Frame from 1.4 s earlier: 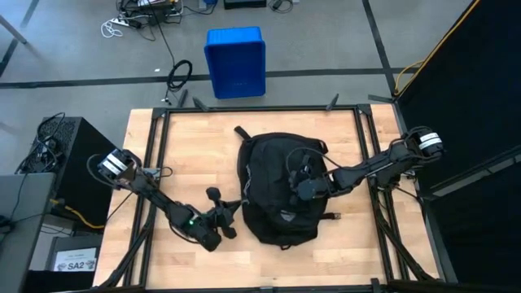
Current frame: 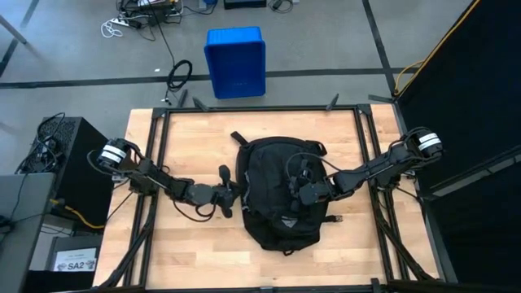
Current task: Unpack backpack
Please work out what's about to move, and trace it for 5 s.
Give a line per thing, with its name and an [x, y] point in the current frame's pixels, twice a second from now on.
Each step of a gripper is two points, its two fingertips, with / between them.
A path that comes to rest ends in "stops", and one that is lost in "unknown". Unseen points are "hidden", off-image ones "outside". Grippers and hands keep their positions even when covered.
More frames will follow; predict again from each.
robot's left gripper: [249, 188]/[249, 189] [252, 201]/[252, 204] [254, 200]/[254, 200] [259, 200]/[259, 200] [264, 203]/[264, 203] [265, 201]/[265, 201] [248, 184]/[248, 184] [245, 202]/[245, 202] [257, 200]/[256, 206] [265, 199]/[264, 208] [265, 203]/[265, 204]
robot's right gripper: [286, 183]/[286, 183] [285, 185]/[285, 185] [283, 185]/[283, 184] [276, 199]/[276, 197] [271, 205]/[272, 198] [262, 207]/[263, 198] stops

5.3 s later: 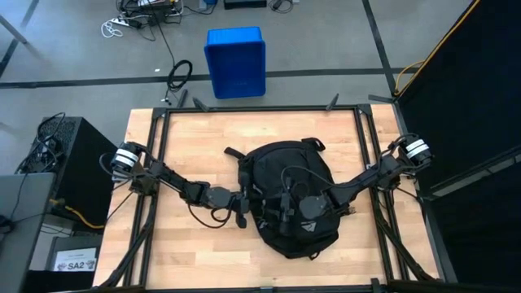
robot's left gripper: [266, 199]/[266, 199] [266, 200]/[266, 200] [266, 202]/[266, 202] [264, 193]/[263, 198] [266, 194]/[266, 202] [268, 198]/[267, 204] [267, 205]/[267, 205] [266, 210]/[266, 211] [271, 210]/[269, 216] [271, 203]/[271, 204] [271, 202]/[271, 202]
robot's right gripper: [263, 208]/[264, 200] [262, 201]/[263, 195] [262, 199]/[262, 199] [265, 211]/[265, 211] [265, 213]/[265, 213] [268, 217]/[268, 211] [270, 208]/[270, 200] [272, 207]/[272, 199] [273, 206]/[273, 199] [273, 206]/[273, 199] [271, 211]/[271, 203]

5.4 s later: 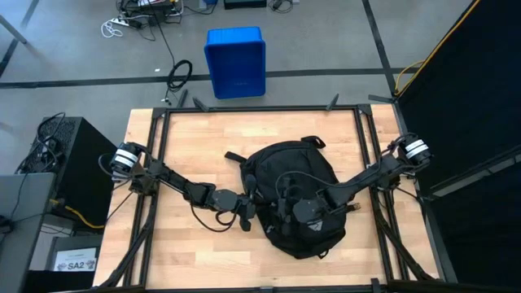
robot's left gripper: [272, 202]/[272, 202] [271, 202]/[271, 203] [271, 203]/[271, 203] [270, 203]/[270, 203] [270, 203]/[270, 203] [264, 200]/[264, 202] [264, 198]/[263, 203] [266, 195]/[265, 202] [269, 197]/[268, 204] [273, 194]/[273, 201] [264, 186]/[264, 186]
robot's right gripper: [268, 208]/[268, 200] [267, 205]/[267, 203] [269, 211]/[269, 203] [270, 211]/[270, 203] [269, 208]/[269, 206] [268, 206]/[268, 206] [266, 208]/[266, 208] [264, 211]/[264, 211] [263, 211]/[263, 211] [263, 211]/[263, 211] [269, 218]/[269, 218]

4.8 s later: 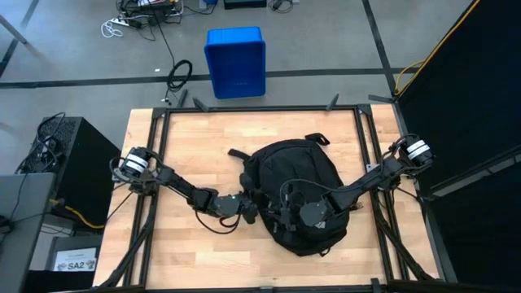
black backpack: [295, 196] [290, 193] [280, 183] [278, 181] [278, 181] [278, 181] [279, 177] [279, 177] [278, 179] stops
robot's left gripper: [269, 189]/[269, 190] [261, 185]/[261, 185] [252, 183]/[252, 183] [256, 183]/[257, 192] [265, 208]/[263, 218] [270, 207]/[268, 216] [270, 198]/[269, 208] [270, 201]/[269, 210] [267, 200]/[267, 200] [249, 194]/[249, 194] [268, 199]/[268, 199]
robot's right gripper: [264, 213]/[264, 213] [278, 226]/[278, 226] [282, 221]/[282, 221] [278, 212]/[278, 212] [276, 207]/[276, 207] [276, 207]/[276, 207] [274, 212]/[274, 212] [273, 216]/[273, 216] [275, 219]/[275, 219] [289, 227]/[289, 227] [279, 221]/[279, 221]

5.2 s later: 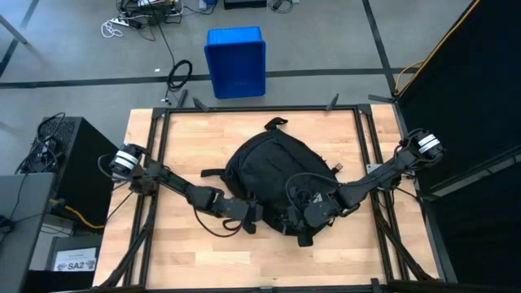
black backpack: [279, 181] [280, 181] [283, 181] [287, 181] [286, 183] [285, 184] [284, 186] [274, 181] [265, 177] stops
robot's left gripper: [273, 201]/[273, 204] [278, 200]/[276, 209] [283, 194]/[282, 203] [287, 189]/[288, 198] [288, 195]/[288, 197] [277, 201]/[277, 201] [269, 195]/[269, 195] [259, 192]/[259, 192] [257, 192]/[257, 193] [268, 203]/[267, 214] [291, 203]/[290, 212]
robot's right gripper: [279, 222]/[279, 222] [277, 223]/[277, 223] [278, 225]/[278, 225] [276, 227]/[276, 227] [276, 227]/[276, 227] [292, 236]/[292, 236] [301, 229]/[301, 229] [307, 218]/[307, 218] [305, 215]/[305, 215] [300, 210]/[300, 210] [299, 206]/[299, 206]

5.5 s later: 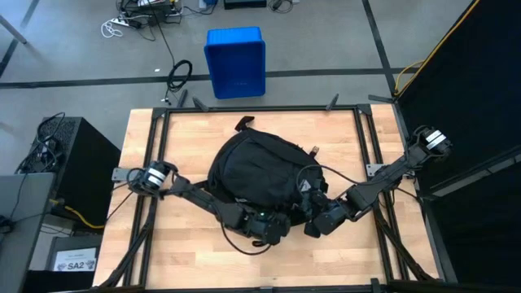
black backpack: [265, 177] [261, 171] [257, 179] [250, 180] [250, 178] [263, 181] [258, 180] stops
robot's left gripper: [291, 202]/[290, 212] [284, 199]/[284, 199] [270, 218]/[270, 218] [263, 221]/[263, 221] [244, 208]/[244, 208] [243, 196]/[243, 196] [244, 195]/[242, 203] [245, 194]/[240, 208] [244, 183]/[240, 200] [267, 206]/[262, 223] [284, 203]/[280, 218]
robot's right gripper: [298, 207]/[298, 207] [298, 207]/[298, 207] [312, 198]/[312, 198] [321, 185]/[321, 185] [305, 213]/[305, 213] [294, 230]/[294, 230] [292, 224]/[292, 224] stops

